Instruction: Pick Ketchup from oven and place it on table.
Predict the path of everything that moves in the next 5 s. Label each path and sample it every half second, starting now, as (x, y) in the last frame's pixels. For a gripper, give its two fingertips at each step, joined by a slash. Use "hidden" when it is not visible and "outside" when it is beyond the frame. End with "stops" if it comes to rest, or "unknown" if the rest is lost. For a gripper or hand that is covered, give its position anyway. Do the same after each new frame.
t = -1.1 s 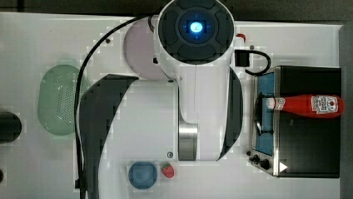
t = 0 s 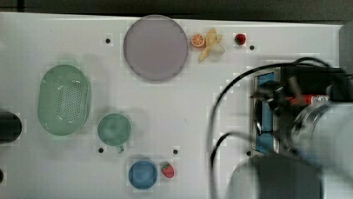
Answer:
red ketchup bottle: (309, 106) (309, 106) (309, 106) (309, 106) (310, 106) (310, 100) (306, 92) (250, 65) hidden (177, 115) (174, 123)
gripper: (281, 135)/(264, 98) (310, 133)/(302, 101) (330, 125)/(326, 94) (319, 117)/(319, 89) (321, 119)/(321, 98) (321, 120)/(322, 99) (326, 105)/(322, 81) (259, 70)/(247, 42) (195, 87)/(178, 69) (189, 114)/(177, 101) (192, 125)/(179, 111)

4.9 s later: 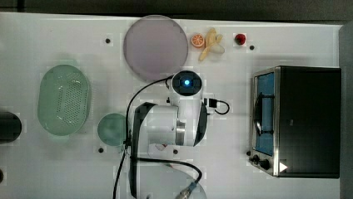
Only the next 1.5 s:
gripper: (191, 122)/(180, 110) (192, 120)/(176, 103) (200, 99)/(180, 77) (230, 82)/(197, 44)

